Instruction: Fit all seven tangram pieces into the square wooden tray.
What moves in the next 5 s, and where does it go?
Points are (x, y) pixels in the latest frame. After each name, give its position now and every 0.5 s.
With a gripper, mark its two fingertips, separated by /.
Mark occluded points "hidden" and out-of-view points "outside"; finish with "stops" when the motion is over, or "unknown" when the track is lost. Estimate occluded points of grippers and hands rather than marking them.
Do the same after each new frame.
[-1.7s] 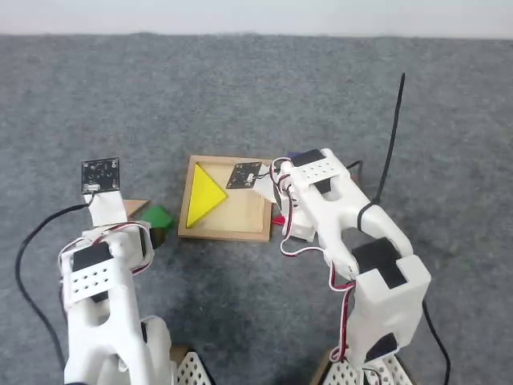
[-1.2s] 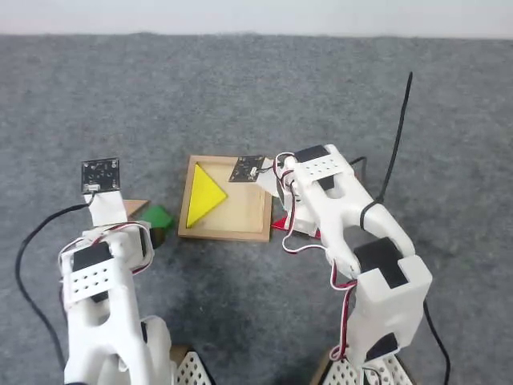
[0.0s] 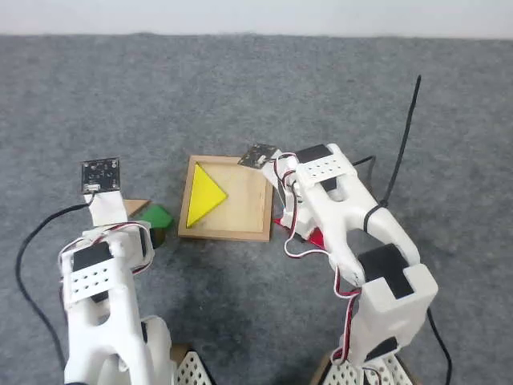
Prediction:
large red triangle: (309, 222) (305, 213) (301, 205) (269, 189) (237, 173) (228, 164) (232, 162) (231, 164) stops
right gripper: (297, 229)/(313, 210) (293, 220)/(312, 204) (289, 210)/(311, 198) (259, 188)/(279, 189) (229, 167)/(248, 180) (220, 156)/(238, 174) (224, 155)/(242, 172) (226, 157)/(246, 172) (228, 160)/(250, 172) (249, 167)/(263, 160) (248, 167)/(259, 158)

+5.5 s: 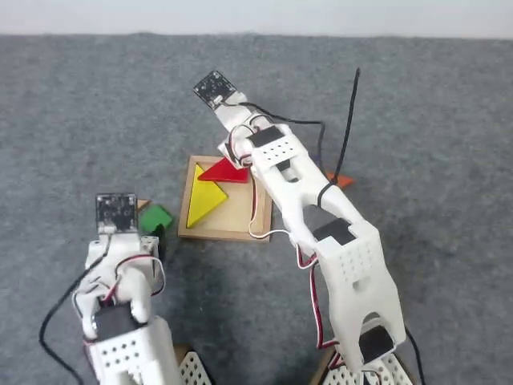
large red triangle: (231, 167) (238, 191) (246, 201) (246, 201) (246, 201) hidden hidden (256, 189) (264, 185) (269, 174) (269, 169)
square wooden tray: (227, 198) (227, 198) (227, 198) (227, 198) (227, 198) (227, 198) (229, 197) (234, 195) (243, 191) (253, 190) (258, 190)
large yellow triangle: (204, 196) (204, 196) (204, 196) (204, 196) (204, 196) (204, 196) (206, 194) (210, 189) (221, 183) (232, 178) (237, 177)
purple triangle: hidden hidden (299, 162) (299, 162) (299, 162) (299, 162) (300, 162) (303, 162) (311, 159) hidden hidden
orange parallelogram: (328, 181) (328, 181) (328, 181) (328, 181) (328, 181) (328, 181) (328, 181) (328, 181) (331, 182) (337, 183) (339, 184)
right gripper: (241, 165)/(251, 157) (243, 178)/(251, 171) (277, 155)/(285, 148) (255, 222)/(256, 213) (232, 226)/(232, 217) (233, 218)/(233, 209) (234, 211)/(235, 202) (237, 205)/(238, 196) (242, 191)/(245, 182) (252, 169)/(257, 162) (256, 160)/(263, 153)

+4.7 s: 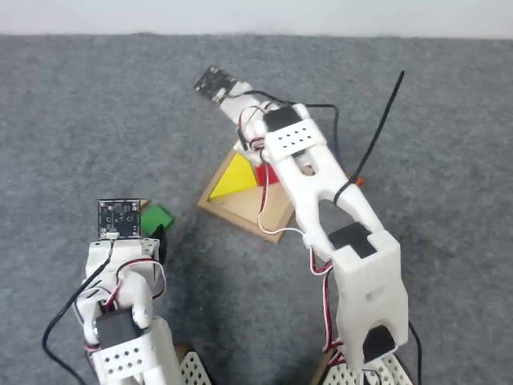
large red triangle: (269, 169) (269, 168) (268, 168) (268, 168) (266, 170) (260, 175) (256, 179) stops
square wooden tray: (257, 190) (259, 190) (259, 190) (259, 190) (259, 192) (258, 199) (257, 204) stops
large yellow triangle: (236, 177) (237, 176) (237, 176) (237, 176) (237, 179) (234, 194) (233, 203) stops
right gripper: (256, 160)/(262, 153) (256, 160)/(263, 153) (262, 157)/(269, 150) (267, 154)/(274, 147) (267, 154)/(274, 147) (244, 164)/(251, 157) (239, 164)/(244, 157) (258, 150)/(264, 143) (267, 168)/(274, 162) (267, 191)/(273, 184) (262, 187)/(267, 180)

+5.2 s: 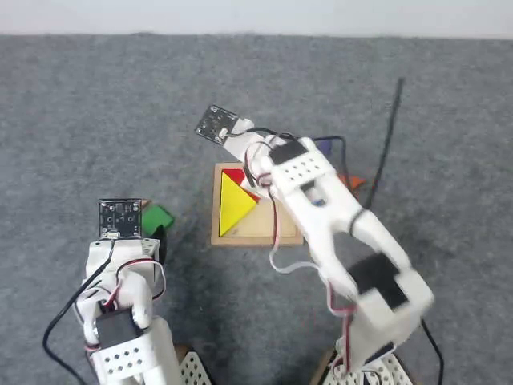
small tan triangle: (131, 206) (131, 206) (131, 206) (131, 206) (131, 206) (131, 206) hidden (121, 193) hidden hidden hidden
left gripper: (126, 227)/(162, 225) (123, 224)/(159, 221) (121, 219)/(158, 215) (115, 212)/(150, 202) (111, 218)/(141, 200) (113, 228)/(143, 212) (111, 215)/(139, 200) (105, 198)/(134, 184) (103, 191)/(134, 193) (107, 188)/(139, 202) (108, 188)/(140, 201)
right gripper: (260, 186)/(265, 179) (262, 210)/(267, 202) (264, 224)/(269, 216) stops

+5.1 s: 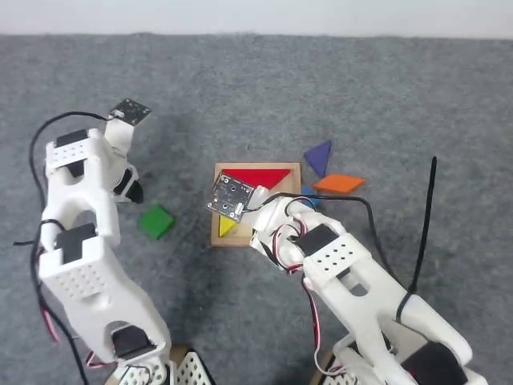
small tan triangle: hidden hidden hidden (123, 200) (123, 200) (123, 200) (123, 200) (123, 199) (126, 193) (161, 197) (242, 218)
left gripper: (108, 188)/(140, 201) (114, 186)/(138, 204) (113, 189)/(139, 210) (113, 191)/(139, 217) (109, 186)/(128, 215) (104, 180)/(120, 209) (106, 181)/(122, 210) (112, 188)/(124, 211) (116, 186)/(124, 205) (151, 189)/(155, 208) (235, 212)/(236, 232)
right gripper: (264, 224)/(269, 216) (264, 224)/(269, 216) (264, 224)/(269, 216) (264, 224)/(269, 216) (264, 224)/(269, 216) (264, 224)/(269, 216) (264, 224)/(269, 216) (264, 224)/(269, 216) (264, 223)/(269, 215) (265, 221)/(270, 213) (314, 178)/(322, 175)

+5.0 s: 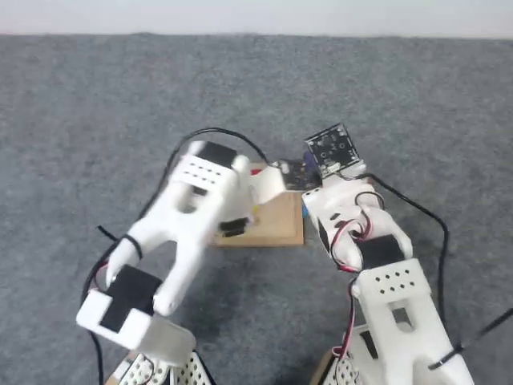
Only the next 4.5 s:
small tan triangle: (242, 218) (256, 214) (256, 217) (256, 219) (256, 221) (256, 218) (256, 216) (256, 215) (258, 216) hidden
left gripper: (235, 212)/(236, 232) (248, 209)/(255, 230) (248, 212)/(254, 233) (248, 213)/(253, 235) (248, 211)/(256, 241) (242, 207)/(253, 234) (240, 203)/(254, 229) (216, 206)/(236, 225) (179, 212)/(207, 221) (131, 210)/(162, 205)
right gripper: (314, 178)/(322, 175) (321, 176)/(329, 173) (322, 177)/(330, 175) (322, 178)/(330, 176) (322, 177)/(330, 175) (321, 175)/(329, 172) (328, 169)/(336, 167) (312, 180)/(320, 177) (280, 203)/(287, 197) (265, 217)/(269, 210)

